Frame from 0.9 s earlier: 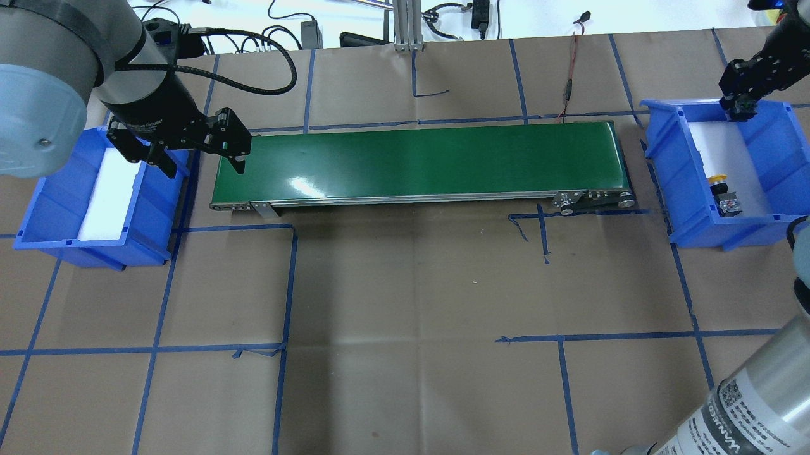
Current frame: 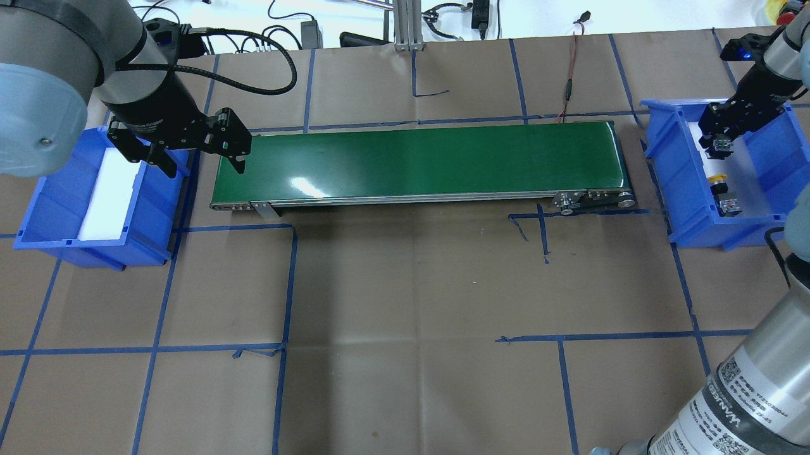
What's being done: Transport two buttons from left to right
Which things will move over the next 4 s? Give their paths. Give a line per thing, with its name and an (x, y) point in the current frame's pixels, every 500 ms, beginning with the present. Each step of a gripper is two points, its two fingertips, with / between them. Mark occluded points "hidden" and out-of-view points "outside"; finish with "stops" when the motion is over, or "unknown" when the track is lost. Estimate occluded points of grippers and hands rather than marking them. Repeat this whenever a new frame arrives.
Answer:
robot's right gripper: (704, 144)/(723, 143) (697, 150)/(715, 150) (695, 139)/(733, 137) (718, 106)/(764, 101) (700, 73)/(756, 67) (599, 103)/(667, 108) (549, 144)/(619, 149) stops

